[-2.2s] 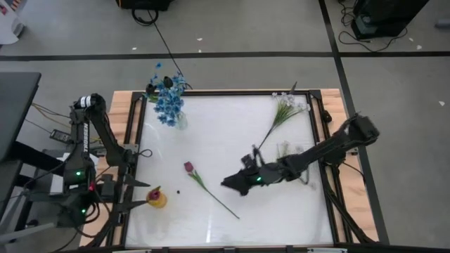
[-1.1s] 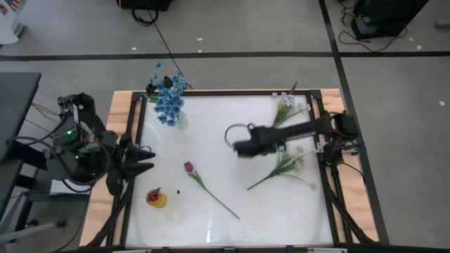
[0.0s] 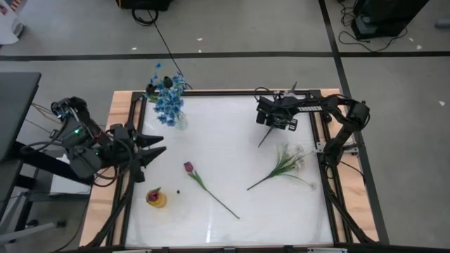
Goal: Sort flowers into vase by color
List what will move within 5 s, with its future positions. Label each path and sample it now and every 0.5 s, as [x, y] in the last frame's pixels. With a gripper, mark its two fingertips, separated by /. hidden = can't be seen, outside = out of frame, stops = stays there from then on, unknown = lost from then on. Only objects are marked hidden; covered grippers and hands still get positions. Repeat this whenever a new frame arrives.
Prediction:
white flower bunch: [283, 114] [250, 117] [225, 115] [213, 113] [211, 115] [209, 115] [186, 122] [154, 141] [134, 158] [131, 166] [138, 178]
robot's left gripper: [164, 137]/[166, 147] [165, 134]/[169, 142] [171, 144]/[173, 152] [192, 132]/[194, 145] [214, 124]/[216, 139] [222, 128]/[224, 134] [199, 135]/[199, 135] [164, 156]/[164, 156] [149, 174]/[148, 175] [142, 183]/[142, 184] [149, 190]/[149, 191]
robot's right gripper: [271, 125]/[277, 126] [257, 132]/[258, 132] [220, 135]/[220, 135] [216, 143]/[216, 143] [215, 144]/[215, 144] [215, 143]/[215, 142] [216, 139]/[219, 133] [217, 141]/[219, 136] [217, 142]/[219, 137] [219, 145]/[222, 141] [221, 152]/[223, 148]

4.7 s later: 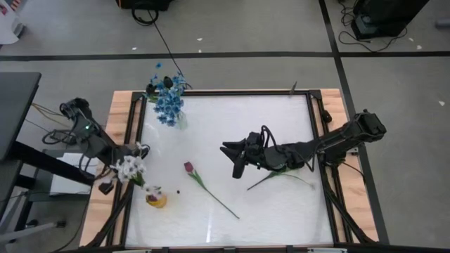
white flower bunch: [135, 172] [141, 182] [149, 181] [153, 179] [165, 183] stops
yellow vase: [157, 200] [167, 197] stops
robot's left gripper: [145, 186]/[145, 187] [154, 192]/[154, 193] [160, 190]/[158, 193] [164, 184]/[158, 192] [164, 185]/[156, 194] [162, 173]/[159, 182] [150, 149]/[148, 160] [148, 143]/[146, 152] [148, 143]/[147, 151] stops
robot's right gripper: [220, 148]/[223, 144] [221, 152]/[223, 147] [218, 163]/[221, 159] [219, 176]/[222, 173] [236, 188]/[241, 188] [260, 188]/[266, 189] [278, 179]/[284, 181] [272, 177]/[278, 180] [267, 175]/[272, 178] [263, 175]/[268, 177] [259, 167]/[264, 170]

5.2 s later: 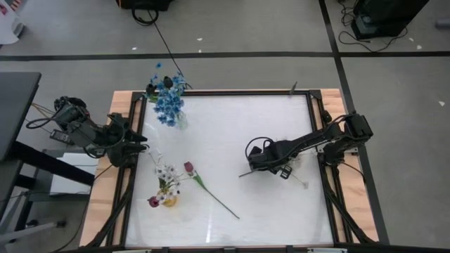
pinkish white flower bunch: [279, 162] [277, 161] [243, 143] [218, 108] [195, 114] [186, 131] [185, 136] [177, 131] [150, 133] [134, 150] [129, 156]
robot's left gripper: [148, 140]/[147, 149] [148, 139]/[148, 147] [150, 137]/[148, 145] [159, 145]/[157, 154] [164, 137]/[162, 150] [187, 140]/[187, 155] [199, 128]/[202, 141] [196, 143]/[196, 143] [159, 141]/[159, 141] [141, 167]/[141, 168] [133, 169]/[133, 169]
robot's right gripper: [263, 165]/[268, 168] [265, 167]/[269, 169] [243, 158]/[244, 158] [221, 133]/[221, 133] [199, 135]/[199, 135] [197, 146]/[197, 145] [197, 148]/[197, 148] [198, 144]/[198, 140] [203, 141]/[206, 132] [204, 142]/[208, 134] [207, 144]/[212, 136]

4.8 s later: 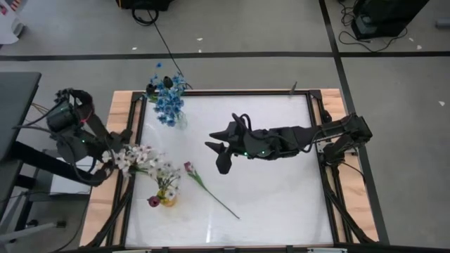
pinkish white flower bunch: [139, 161] [118, 157] [105, 196] [126, 189] [134, 185] [145, 185] [154, 184] [158, 184] [161, 185] stops
robot's left gripper: [139, 170]/[138, 170] [122, 165]/[121, 165] [118, 201]/[118, 202] [143, 193]/[143, 193] [146, 190]/[146, 190] [153, 190]/[153, 191] [162, 189]/[162, 189] [164, 186]/[162, 192] [155, 168]/[150, 181] [140, 144]/[134, 155] [138, 142]/[134, 151]
robot's right gripper: [206, 143]/[210, 135] [210, 148]/[215, 141] [213, 154]/[218, 147] [212, 153]/[217, 146] [212, 155]/[217, 148] [212, 155]/[217, 148] [213, 157]/[218, 150] [213, 157]/[218, 149] [214, 156]/[219, 149] [218, 172]/[224, 166] [209, 192]/[214, 185]

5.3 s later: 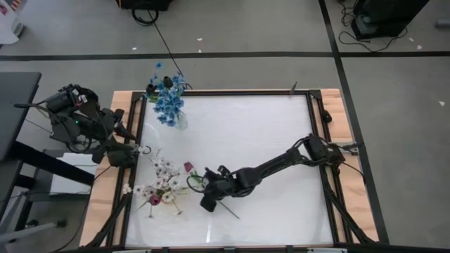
long-stemmed purple tulip: [203, 185] [203, 185] [207, 183] [207, 172] [206, 161] [204, 151] [195, 143] [194, 141] [195, 144] [155, 151] [124, 159]
robot's left gripper: [138, 141]/[135, 150] [138, 141]/[135, 150] [138, 141]/[135, 150] [139, 142]/[135, 150] [146, 151]/[142, 162] [169, 149]/[170, 159] [192, 144]/[195, 156] [198, 137]/[200, 146] [200, 144]/[200, 145] [161, 152]/[161, 152] [130, 148]/[130, 148]
robot's right gripper: [202, 192]/[206, 185] [204, 193]/[207, 187] [210, 190]/[210, 189] [219, 179]/[219, 179] [215, 168]/[215, 168] [211, 158]/[211, 158] [201, 148]/[201, 148] [201, 147]/[201, 147] [201, 149]/[202, 144] [215, 155]/[220, 149] [218, 156]/[223, 153]

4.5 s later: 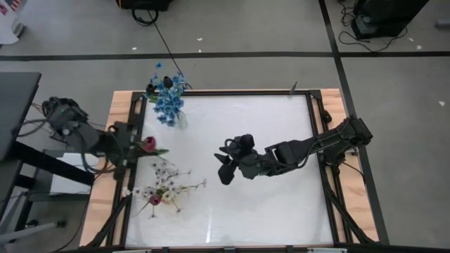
pinkish white flower bunch: [162, 188] [159, 184] [156, 182] stops
long-stemmed purple tulip: [155, 151] [124, 159] [103, 162] [112, 172] [126, 180] [131, 181] [136, 182] [144, 187] stops
robot's left gripper: [161, 152]/[161, 152] [130, 148]/[130, 148] [97, 164]/[97, 165] [118, 184]/[118, 185] [136, 184]/[135, 184] [134, 179]/[134, 179] [138, 181]/[138, 182] [147, 187]/[147, 187] [148, 180]/[139, 188] [131, 139]/[122, 153] [124, 109]/[123, 111]
robot's right gripper: [215, 155]/[220, 149] [218, 156]/[223, 153] [218, 158]/[223, 156] [219, 160]/[224, 158] [220, 162]/[225, 160] [219, 162]/[225, 160] [219, 162]/[225, 160] [219, 162]/[225, 160] [219, 163]/[224, 161] [216, 161]/[220, 158] [231, 152]/[231, 151]

